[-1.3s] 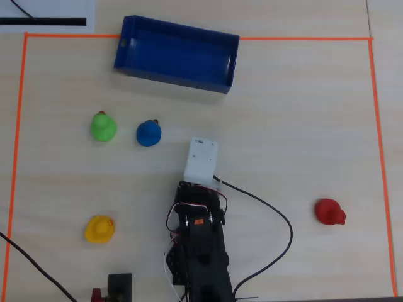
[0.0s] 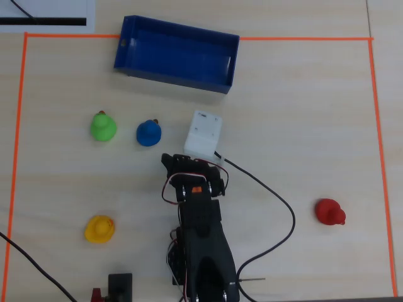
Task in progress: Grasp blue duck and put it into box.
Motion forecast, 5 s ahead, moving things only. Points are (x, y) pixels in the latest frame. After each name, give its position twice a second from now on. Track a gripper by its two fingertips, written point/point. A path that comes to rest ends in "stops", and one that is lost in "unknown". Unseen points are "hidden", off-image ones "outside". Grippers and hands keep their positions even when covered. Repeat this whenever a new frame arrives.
blue rubber duck: (149, 133) (149, 133) hidden (149, 133) (149, 133) (148, 129) (174, 97) (198, 60) (192, 53) (190, 68) (190, 69)
gripper: (192, 163)/(169, 156) (171, 141)/(142, 131) (160, 137)/(131, 126) (158, 136)/(130, 126) (159, 139)/(131, 129) (156, 135)/(142, 129) (183, 106)/(178, 102) (189, 66)/(185, 61) (191, 64)/(171, 44) (193, 112)/(193, 112) (198, 174)/(198, 174)

